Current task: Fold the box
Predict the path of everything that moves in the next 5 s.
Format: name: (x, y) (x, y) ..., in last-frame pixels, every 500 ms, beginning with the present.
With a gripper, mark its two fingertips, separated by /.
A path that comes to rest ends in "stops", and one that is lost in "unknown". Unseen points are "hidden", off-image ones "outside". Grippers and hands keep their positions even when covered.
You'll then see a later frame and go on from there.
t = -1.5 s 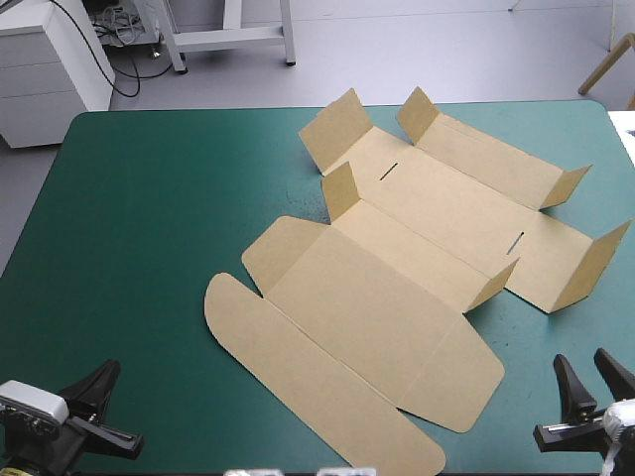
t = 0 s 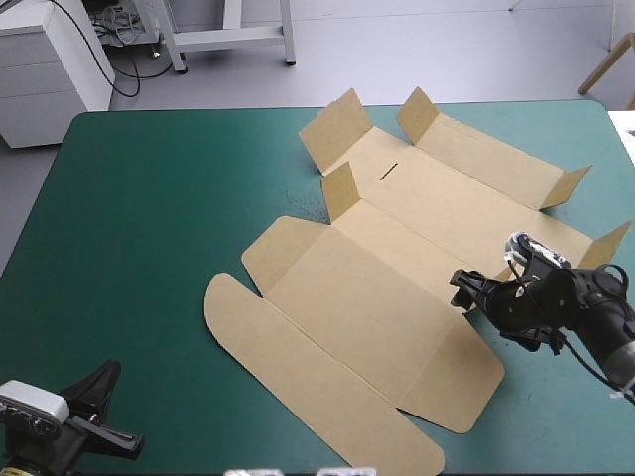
brown cardboard box: (404, 275) (404, 275) (404, 275) (374, 282) (356, 310) (343, 322) (340, 324) (342, 316) stops
left gripper: (110, 362)/(118, 364) (110, 362)/(118, 364) (110, 362)/(118, 364) (110, 362)/(118, 364) (110, 362)/(118, 364) (110, 362)/(118, 364) (110, 362)/(118, 364) (110, 362)/(118, 364) (106, 361)/(122, 365) (93, 357)/(134, 369) (81, 353)/(146, 372)
right gripper: (454, 301)/(514, 340) (479, 271)/(520, 308) (483, 291)/(496, 300) (465, 271)/(471, 276) (421, 246)/(427, 244) (377, 231)/(380, 226) (344, 225)/(344, 219) (337, 230)/(337, 205) (345, 233)/(354, 174) (387, 228)/(418, 186) (430, 224)/(483, 197)

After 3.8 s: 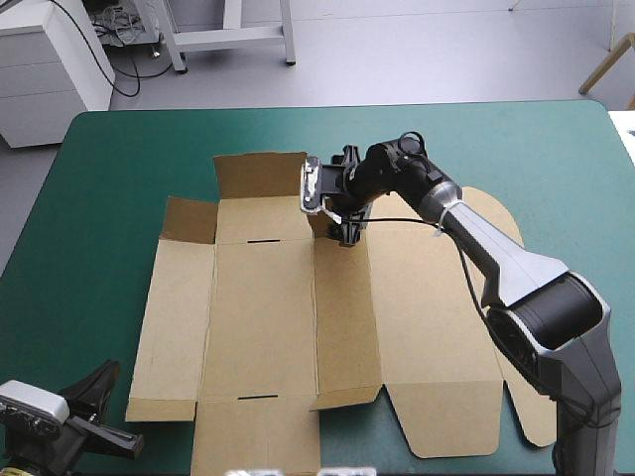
left gripper: (110, 362)/(118, 364) (97, 358)/(130, 368) (85, 355)/(143, 371) (66, 344)/(138, 361) (49, 320)/(125, 334) (56, 287)/(129, 297) (85, 272)/(140, 288) (111, 286)/(118, 303) (142, 321)/(143, 332) (166, 333)/(160, 346) (177, 341)/(168, 352)
right gripper: (331, 234)/(333, 171) (374, 230)/(398, 182) (416, 225)/(462, 193) (473, 271)/(531, 249) (509, 333)/(549, 321) (517, 355)/(525, 350) (512, 361)/(519, 356) stops

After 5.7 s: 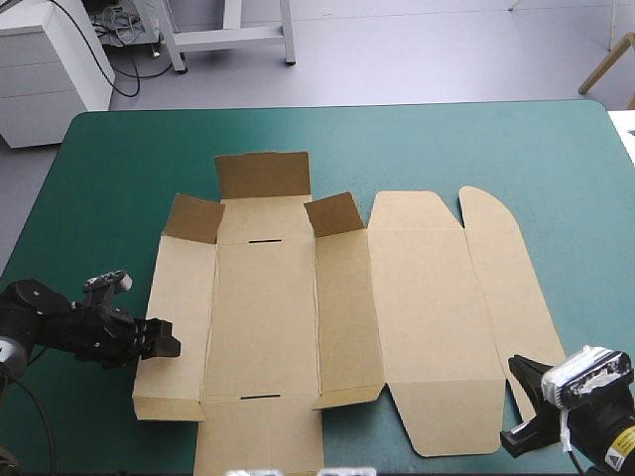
left gripper: (180, 348)/(176, 353) (177, 341)/(174, 346) (180, 334)/(177, 339) (189, 307)/(186, 314) (171, 263)/(169, 276) (142, 266)/(142, 282) (152, 301)/(151, 315) (186, 315)/(176, 330) (207, 317)/(192, 334) (213, 315)/(199, 331) (207, 308)/(200, 317)

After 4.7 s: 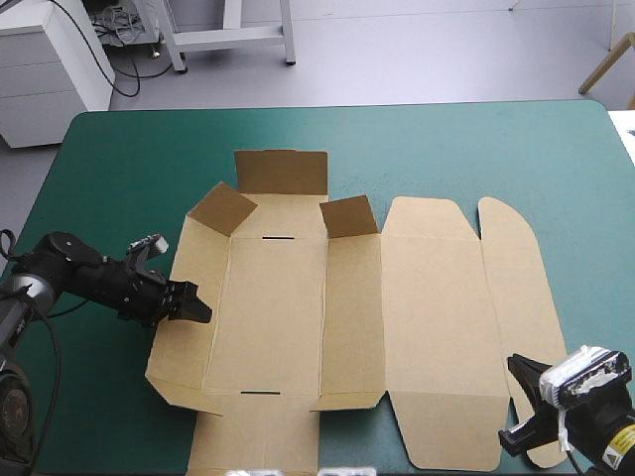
brown cardboard box: (352, 318) (354, 314) (353, 309) (349, 312) (334, 315) (322, 315) (331, 321) (337, 327) stops
left gripper: (210, 315)/(200, 327) (206, 305)/(200, 312) (203, 276)/(199, 280) (224, 231)/(220, 230) (259, 200)/(256, 196) (283, 189)/(282, 183) (292, 196)/(291, 190) (303, 211)/(303, 205) (309, 221)/(309, 215) stops
right gripper: (508, 360)/(516, 355) (508, 360)/(516, 355) (508, 360)/(516, 355) (508, 360)/(516, 355) (508, 360)/(516, 355) (508, 360)/(516, 355) (508, 360)/(516, 355) (508, 360)/(516, 355) (494, 361)/(534, 341) (477, 295)/(550, 273) (468, 217)/(541, 205)

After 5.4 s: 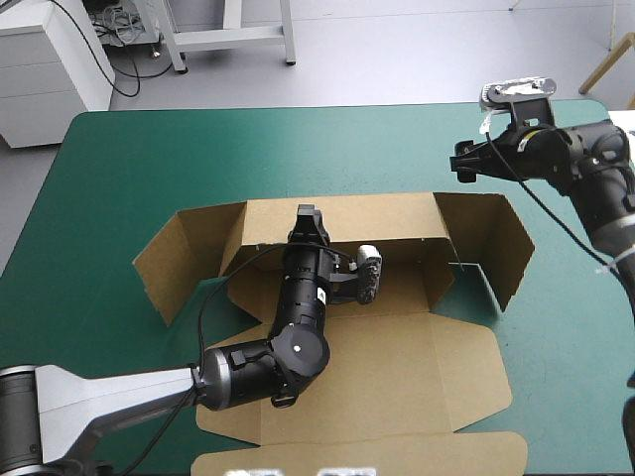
brown cardboard box: (339, 330) (337, 331) (334, 332) (330, 332) (324, 332) (318, 332) (319, 332) (325, 329) (332, 323) (339, 316) (343, 310)
left gripper: (310, 222)/(310, 216) (310, 223)/(310, 217) (310, 223)/(310, 217) (308, 223)/(308, 217) (305, 221)/(305, 215) (301, 220)/(301, 214) (305, 225)/(307, 208) (311, 240)/(315, 199) (310, 256)/(307, 197) (304, 271)/(290, 199) (265, 244)/(250, 191)
right gripper: (461, 176)/(525, 168) (464, 209)/(524, 202) (466, 243)/(523, 236) (461, 265)/(513, 259) (444, 265)/(484, 258) (426, 266)/(456, 258) (417, 267)/(436, 260) (412, 254)/(424, 250) (412, 237)/(420, 233) (415, 223)/(424, 220) (418, 214)/(426, 211)

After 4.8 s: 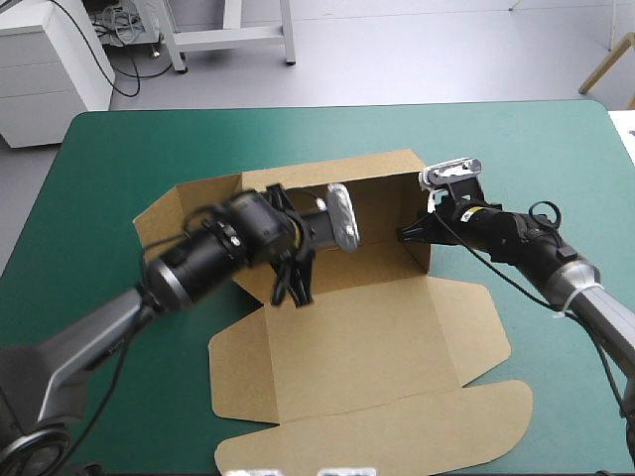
brown cardboard box: (344, 310) (340, 310) (342, 310) (344, 313) (348, 319) (355, 322) stops
left gripper: (301, 282)/(279, 200) (192, 165)/(190, 172) (95, 184)/(97, 193) (72, 216)/(74, 222) (71, 227)/(73, 233) (70, 232)/(72, 238) stops
right gripper: (418, 214)/(426, 211) (418, 214)/(426, 211) (418, 214)/(426, 211) (424, 219)/(432, 217) (434, 229)/(442, 228) (429, 222)/(437, 221) (410, 213)/(459, 205) (422, 196)/(481, 188) (422, 208)/(477, 201) (406, 236)/(462, 227) (407, 246)/(462, 239)

